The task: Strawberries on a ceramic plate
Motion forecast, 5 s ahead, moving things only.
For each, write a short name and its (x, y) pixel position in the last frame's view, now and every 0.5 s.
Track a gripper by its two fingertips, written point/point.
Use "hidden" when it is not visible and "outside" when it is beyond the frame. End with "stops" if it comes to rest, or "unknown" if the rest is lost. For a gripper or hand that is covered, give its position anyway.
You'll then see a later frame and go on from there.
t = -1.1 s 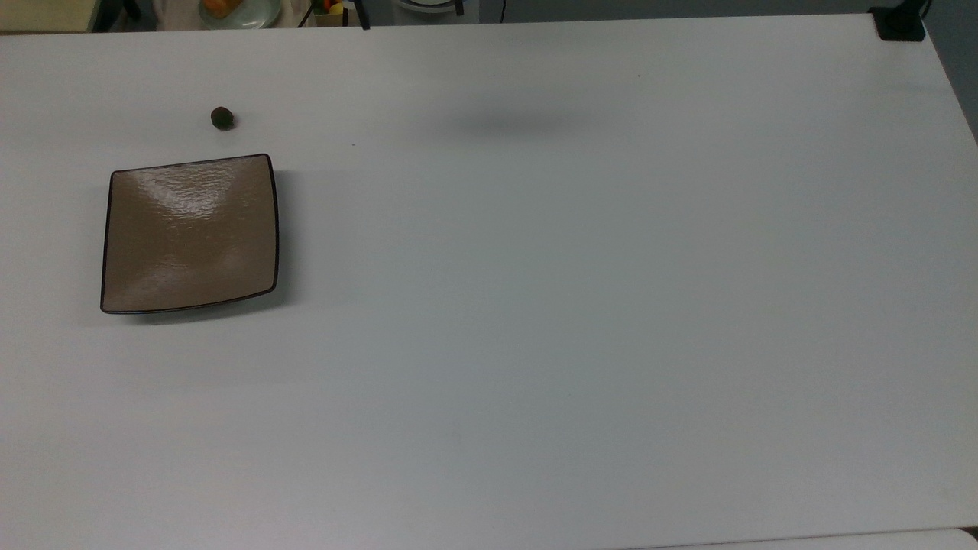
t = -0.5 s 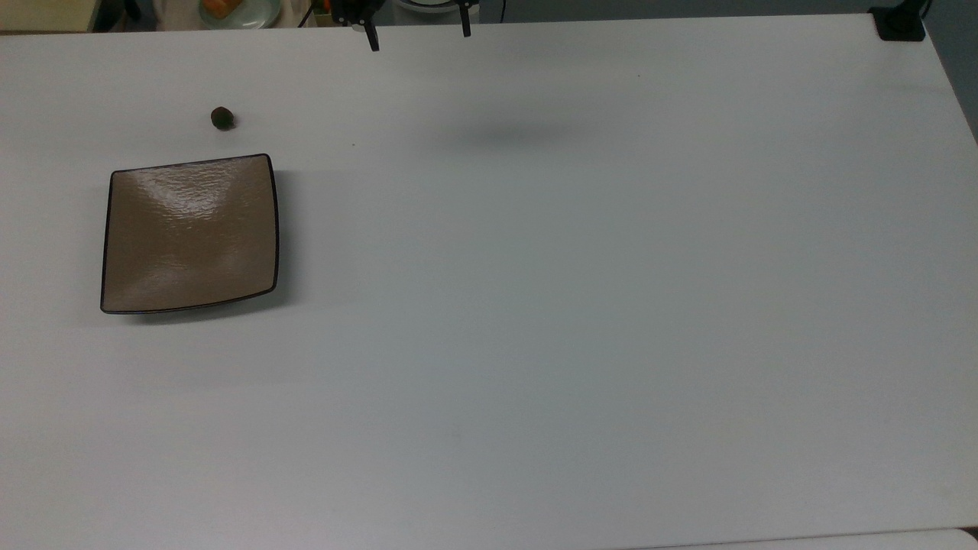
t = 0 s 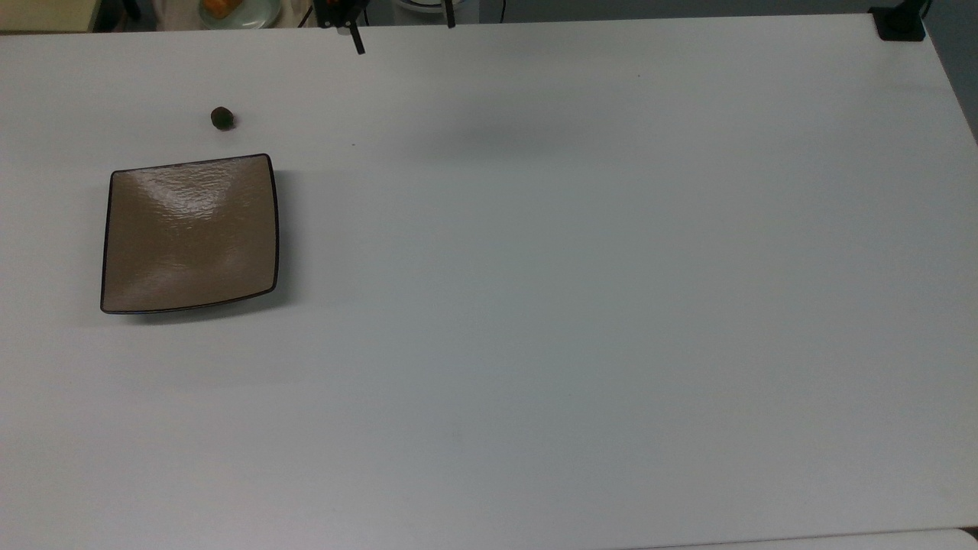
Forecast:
red strawberry with green top: (223, 118) (223, 118) (223, 118) (223, 118) (223, 118) (223, 118) (223, 118) (222, 115) (219, 108) (191, 79) (179, 105)
gripper: (362, 47)/(444, 24) (343, 48)/(415, 8) outside (197, 2)/outside (157, 49)/(225, 31) (166, 98)/(226, 78) (188, 121)/(242, 102) (203, 124)/(235, 111) (212, 123)/(231, 115) (182, 87)/(204, 78) (170, 116)/(194, 110)

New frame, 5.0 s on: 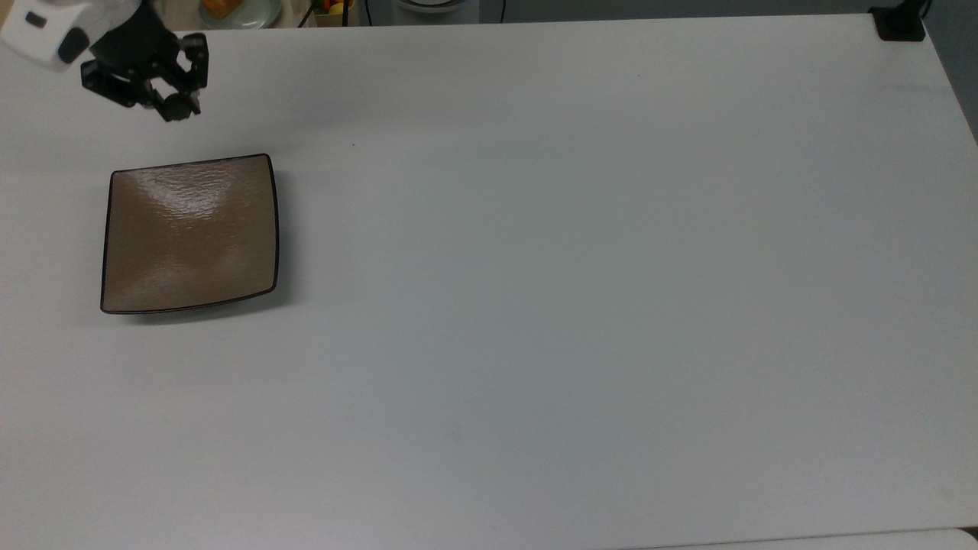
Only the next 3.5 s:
red strawberry with green top: (179, 105) (160, 185) (182, 229) (222, 231) (199, 226) stops
gripper: (170, 117)/(194, 111) (151, 193)/(176, 191) (161, 231)/(189, 228) (149, 231)/(220, 227) (176, 118)/(251, 125) (276, 14)/(360, 14) (382, 27)/(467, 15) (381, 33)/(466, 22)

